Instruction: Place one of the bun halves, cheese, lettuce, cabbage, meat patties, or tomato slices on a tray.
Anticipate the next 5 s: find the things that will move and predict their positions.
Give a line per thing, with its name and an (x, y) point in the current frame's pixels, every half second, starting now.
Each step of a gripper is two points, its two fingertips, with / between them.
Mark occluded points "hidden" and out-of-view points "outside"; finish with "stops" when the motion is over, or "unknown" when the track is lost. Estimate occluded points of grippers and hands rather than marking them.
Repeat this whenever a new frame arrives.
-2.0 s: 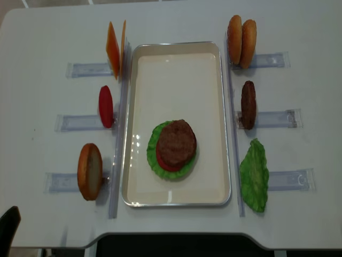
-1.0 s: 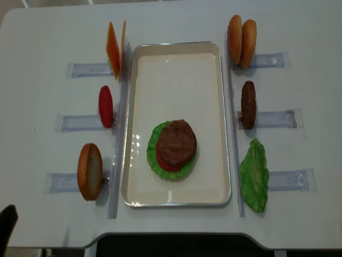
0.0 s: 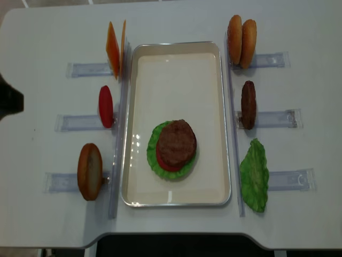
black robot gripper: (0, 109)/(22, 104) (0, 28)/(37, 25) outside outside outside (104, 21)/(130, 21) (109, 26)/(134, 25) (113, 31)/(138, 30) (115, 41)/(139, 40) (116, 43)/(139, 42) (119, 43)/(136, 42)

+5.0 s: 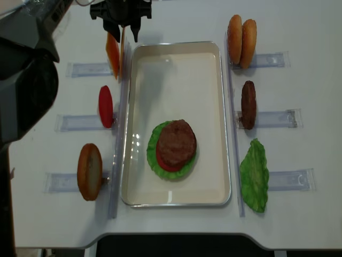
orange cheese slice: (123, 50) (124, 52) (125, 53) (125, 53) (126, 54) (126, 54) (125, 53) (126, 53) (128, 51) (130, 48) (133, 45)
black robot gripper: (119, 43)/(136, 42) (120, 45)/(137, 44) (122, 47)/(138, 46) (124, 48)/(139, 47) (125, 48)/(139, 48) (125, 48)/(139, 48) (125, 48)/(137, 47) (128, 49)/(136, 49) (129, 45)/(135, 45) (129, 40)/(134, 40) (130, 36)/(133, 35)

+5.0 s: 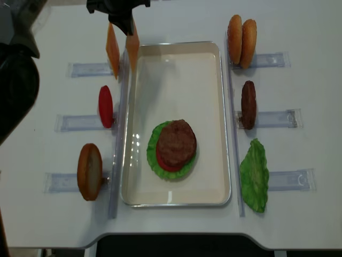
orange cheese slice: (133, 45) (126, 23) (128, 9) (144, 38) (159, 90) (180, 121) (182, 128) (180, 132) (176, 135) (173, 135) (171, 136)
black robot gripper: (130, 36)/(133, 35) outside outside (136, 24)/(139, 22) (152, 80)/(156, 77) (173, 113)/(176, 110) (174, 123)/(176, 119) (171, 127)/(174, 124) (168, 130)/(170, 127) (164, 130)/(167, 127) (158, 132)/(166, 128)

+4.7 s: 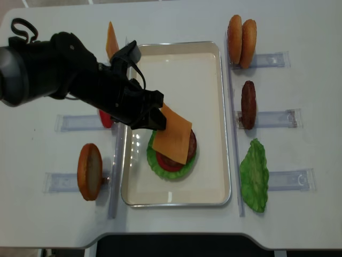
black robot gripper: (162, 130)/(165, 127) (156, 134)/(167, 129) (149, 138)/(169, 132) (142, 141)/(165, 134) (114, 119)/(140, 121) (72, 104)/(101, 107) (29, 95)/(60, 93) (1, 90)/(29, 86) (0, 107)/(11, 103) outside outside

